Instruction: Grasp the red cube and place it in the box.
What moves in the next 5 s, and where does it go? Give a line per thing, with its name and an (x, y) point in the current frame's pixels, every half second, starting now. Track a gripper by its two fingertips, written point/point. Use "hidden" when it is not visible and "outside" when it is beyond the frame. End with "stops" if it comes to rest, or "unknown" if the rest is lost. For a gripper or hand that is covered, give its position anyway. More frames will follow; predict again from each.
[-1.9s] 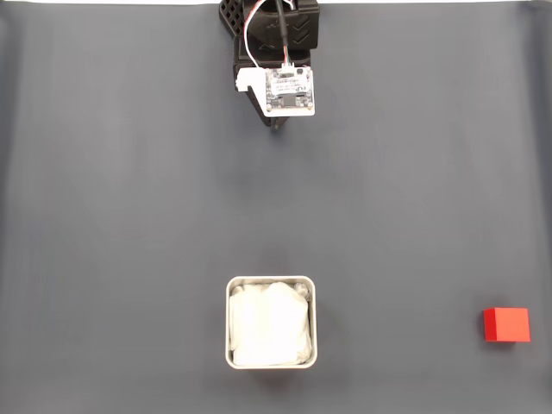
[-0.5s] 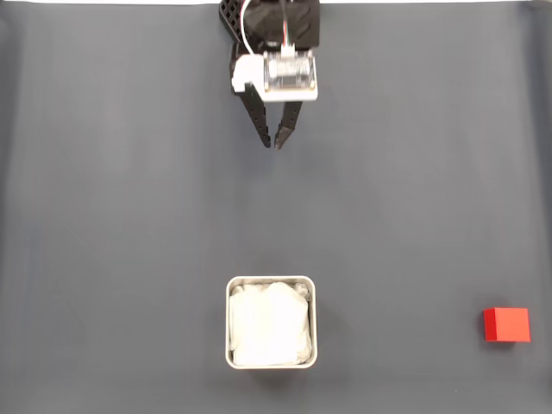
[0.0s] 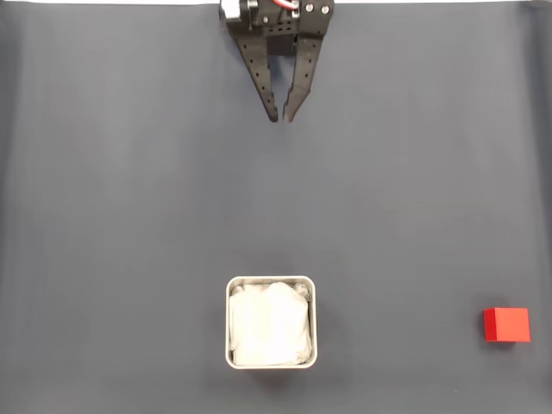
black robot gripper: (275, 121)/(287, 122) (275, 130)/(287, 131) (320, 144)/(331, 143) (392, 170)/(404, 166) (424, 199)/(436, 195) (450, 227)/(470, 218) (470, 261)/(502, 243) (479, 284)/(518, 262) (482, 298)/(524, 275) (484, 313)/(531, 287) (488, 321)/(535, 294)

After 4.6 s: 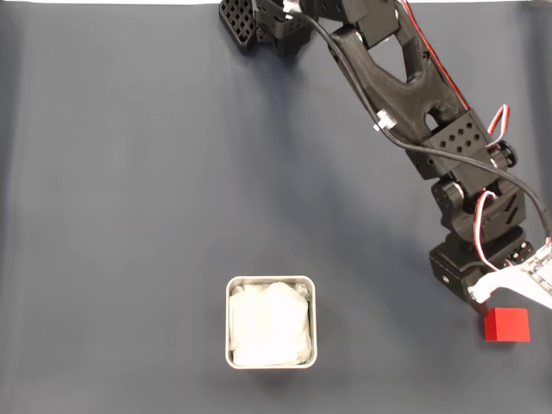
red cube: (506, 324) (508, 325) (509, 326) (512, 326) (517, 326) (525, 323) (532, 321) (533, 322) (535, 323) (536, 324) (537, 320)
black robot gripper: (485, 316)/(532, 290) (489, 322)/(536, 295) (493, 329)/(539, 300) (497, 334)/(543, 303) (503, 333)/(548, 302) (511, 330)/(550, 300) (518, 329)/(550, 299) (519, 333)/(550, 304) (520, 333)/(550, 310) stops

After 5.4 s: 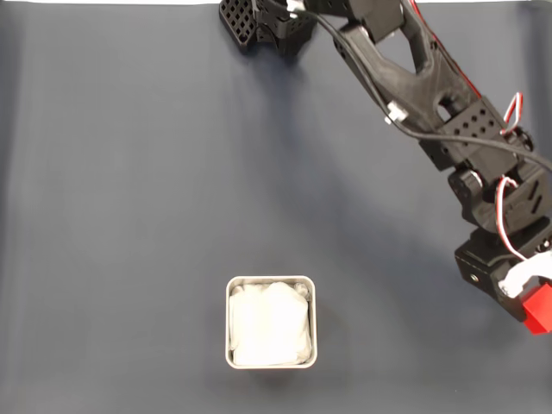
red cube: (544, 309) (516, 304) (461, 300) (394, 292) (337, 293) (293, 294) (281, 294) (280, 303) (276, 308) (276, 310) (262, 313)
black robot gripper: (524, 321)/(550, 298) (489, 316)/(529, 288) (434, 309)/(478, 285) (367, 298)/(415, 285) (312, 295)/(362, 292) (268, 295)/(318, 298) (258, 294)/(306, 301) (257, 303)/(304, 310) (254, 307)/(300, 314) (254, 309)/(300, 316) (254, 309)/(341, 306)

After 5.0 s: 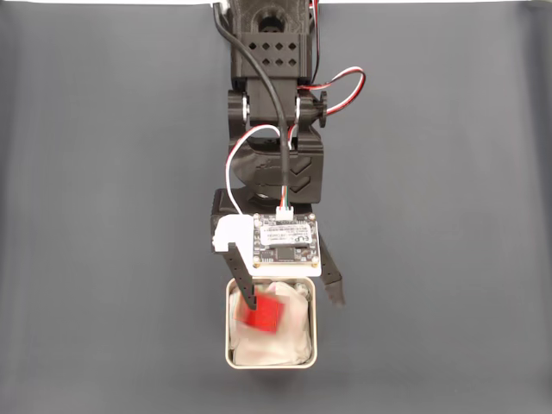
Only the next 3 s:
red cube: (262, 313) (268, 318) stops
black robot gripper: (254, 309)/(341, 306) (254, 309)/(347, 303) (254, 309)/(350, 302) (257, 299)/(291, 303) (274, 212)/(286, 213) (274, 158)/(283, 160) (269, 125)/(277, 129)

